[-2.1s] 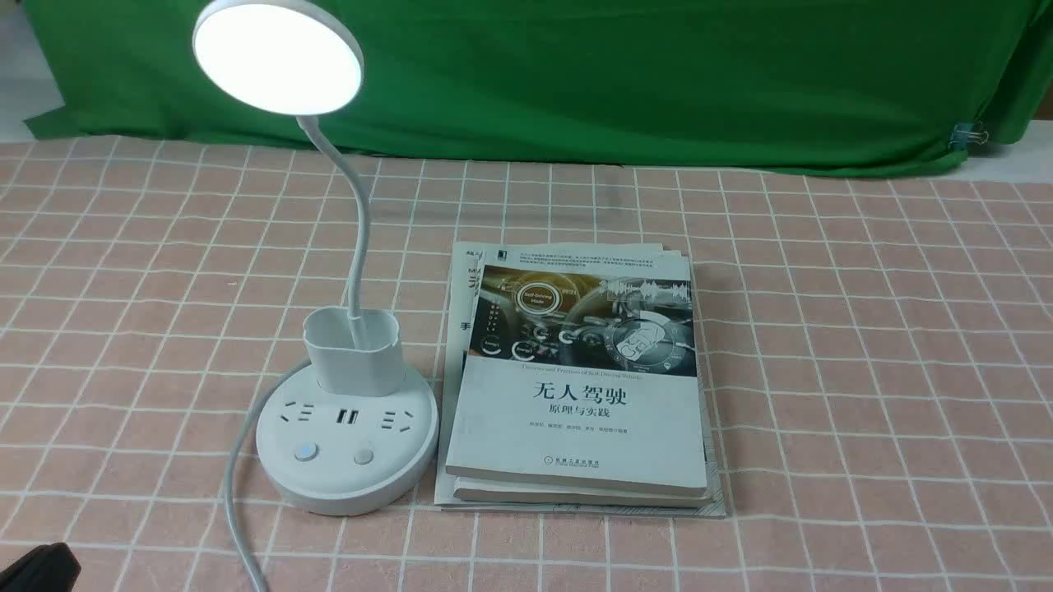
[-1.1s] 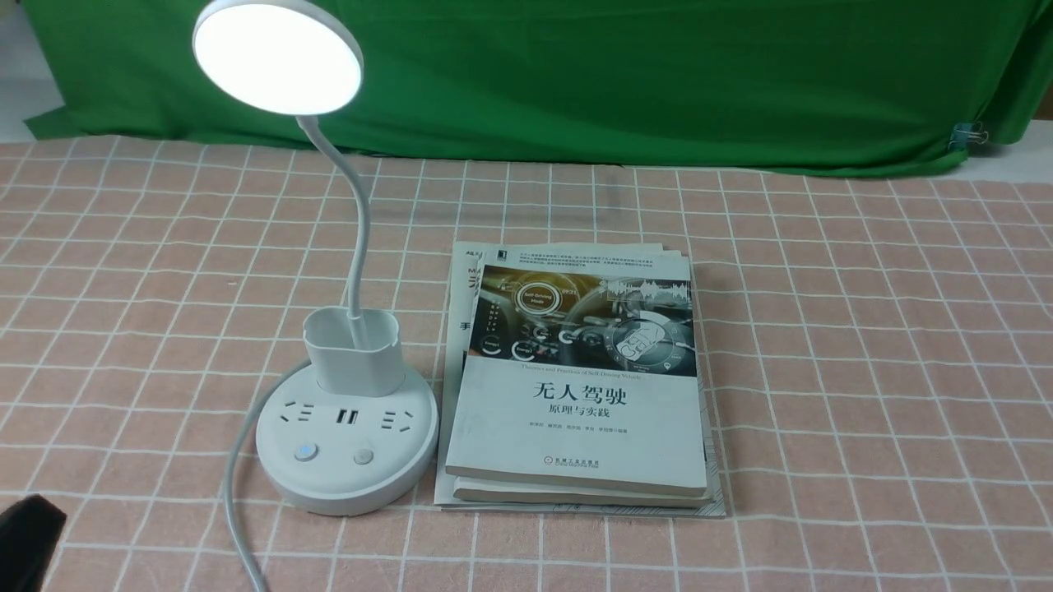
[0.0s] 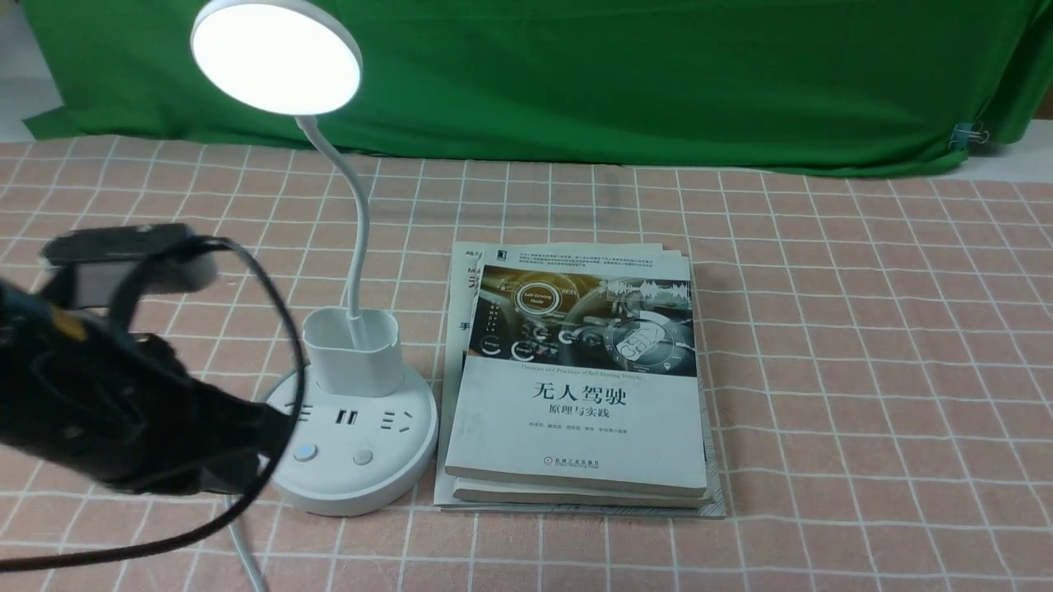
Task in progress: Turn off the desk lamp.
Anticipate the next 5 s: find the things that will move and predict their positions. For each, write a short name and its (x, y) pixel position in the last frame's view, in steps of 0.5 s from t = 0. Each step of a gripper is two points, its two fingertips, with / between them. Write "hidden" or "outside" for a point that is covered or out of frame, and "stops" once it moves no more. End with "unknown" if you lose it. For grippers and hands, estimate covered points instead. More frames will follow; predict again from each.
robot's left gripper: (239, 453)/(239, 453) (351, 453)/(351, 454) (363, 429)/(363, 429) (366, 438)/(366, 438) (377, 419)/(378, 420) (369, 441)/(370, 442) (369, 422)/(370, 422) (375, 442)/(376, 442) (376, 438)/(377, 438) (375, 424)/(376, 425) (379, 429)/(380, 429)

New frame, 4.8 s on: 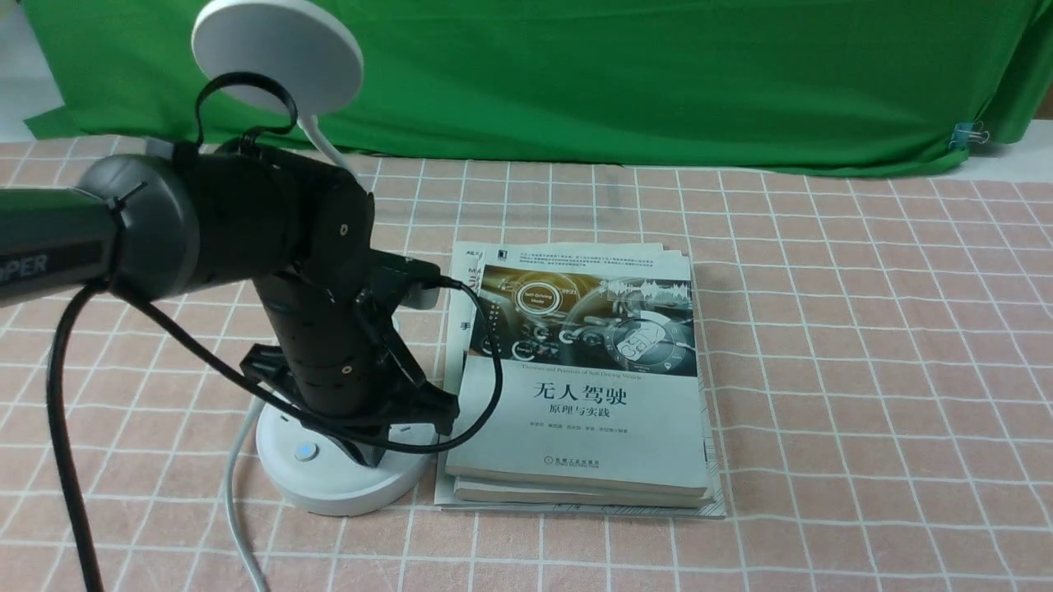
robot's left gripper: (378, 443)/(378, 443) (377, 417)/(378, 417) (378, 444)/(379, 445) (336, 427)/(337, 427) (372, 449)/(372, 449) (376, 450)/(376, 450) (372, 446)/(373, 447) (349, 445)/(350, 445) (266, 401)/(266, 402) (202, 484)/(203, 485) (95, 452)/(95, 452)

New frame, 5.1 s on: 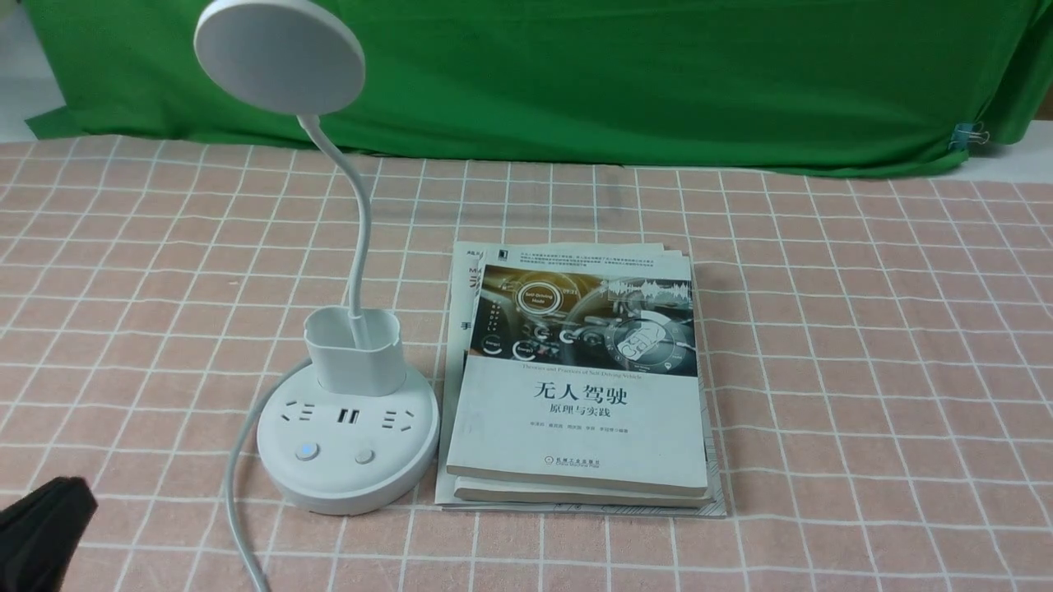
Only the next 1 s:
robot's left gripper: (42, 479)/(43, 480) (29, 555)/(30, 555) (29, 555)/(30, 555)

